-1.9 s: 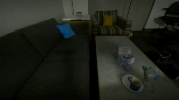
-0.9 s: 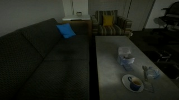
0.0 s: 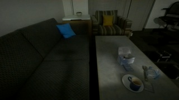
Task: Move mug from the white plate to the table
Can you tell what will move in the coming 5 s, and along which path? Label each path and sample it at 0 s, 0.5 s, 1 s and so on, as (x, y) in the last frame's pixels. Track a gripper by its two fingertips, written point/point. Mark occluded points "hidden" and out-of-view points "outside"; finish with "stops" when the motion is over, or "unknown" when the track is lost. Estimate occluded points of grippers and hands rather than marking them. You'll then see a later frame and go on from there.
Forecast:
gripper: outside outside outside outside outside outside outside outside outside (170, 43)/(159, 45) (153, 51)/(143, 53)

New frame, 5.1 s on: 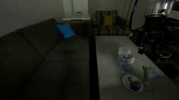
gripper: (152, 51)/(141, 53) (151, 53)/(142, 56) (147, 57)/(141, 65) (143, 57)/(138, 64) (139, 61)/(134, 67) (136, 62)/(128, 67) (133, 68)/(125, 72) (134, 74)/(126, 78) (134, 75)/(126, 79) (133, 77)/(125, 81) (131, 77)/(123, 81)

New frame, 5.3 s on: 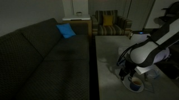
gripper: (131, 76)/(123, 80) (131, 76)/(123, 80) (133, 77)/(124, 81) (134, 78)/(125, 82) (134, 79)/(126, 82) (133, 79)/(126, 82) (132, 79)/(127, 82) (131, 79)/(127, 81) (130, 79)/(128, 80) stops

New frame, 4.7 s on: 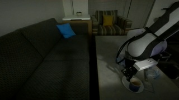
blue mug: (135, 85) (135, 85) (133, 82) (127, 78) (123, 80) (119, 82) (120, 84) (122, 86) (121, 85) stops
gripper: (130, 80)/(128, 80) (130, 80)/(129, 81) (127, 78)/(126, 79) (122, 74)/(121, 74) (115, 74)/(114, 74) (114, 77)/(113, 78) (115, 80)/(114, 81) (117, 82)/(116, 83) (117, 80)/(115, 81) (116, 80)/(115, 80) (119, 81)/(114, 83)

